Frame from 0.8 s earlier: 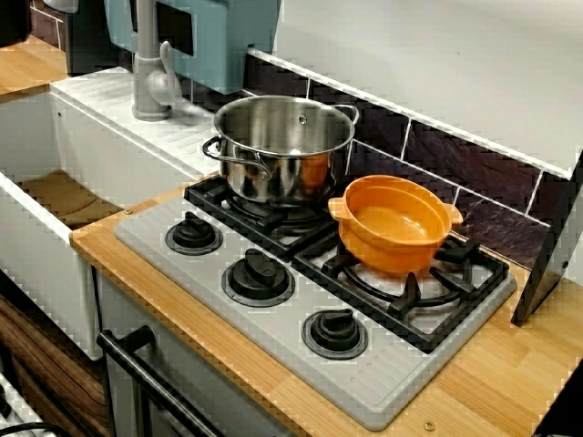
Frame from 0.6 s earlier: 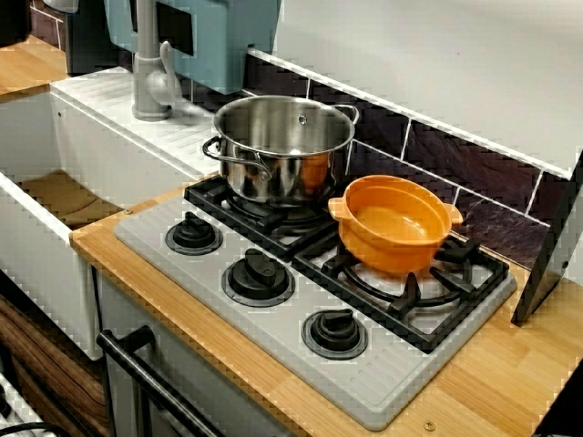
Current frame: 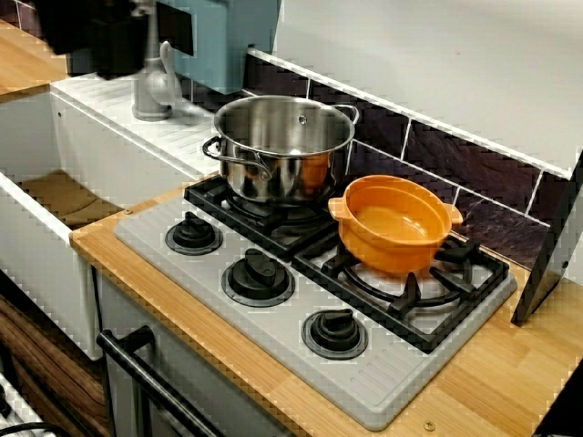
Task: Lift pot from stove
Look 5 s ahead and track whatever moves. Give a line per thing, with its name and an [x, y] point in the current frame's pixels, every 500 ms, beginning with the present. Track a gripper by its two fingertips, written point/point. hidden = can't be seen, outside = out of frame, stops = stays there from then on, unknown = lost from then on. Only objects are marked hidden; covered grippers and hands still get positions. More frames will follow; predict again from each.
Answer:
orange pot: [394, 224] [394, 224] [394, 224] [394, 224] [394, 224] [394, 224] [394, 224] [380, 225] [368, 215] [370, 180] [369, 140]
black robot gripper: [60, 50]/[111, 76] [193, 88]/[243, 123] [265, 121]/[311, 158] [337, 153]/[379, 192] [409, 186]/[446, 227] [407, 212]/[441, 256] [394, 235]/[419, 276] [387, 251]/[396, 280] [389, 248]/[388, 266] [395, 215]/[396, 235] [398, 177]/[402, 196]

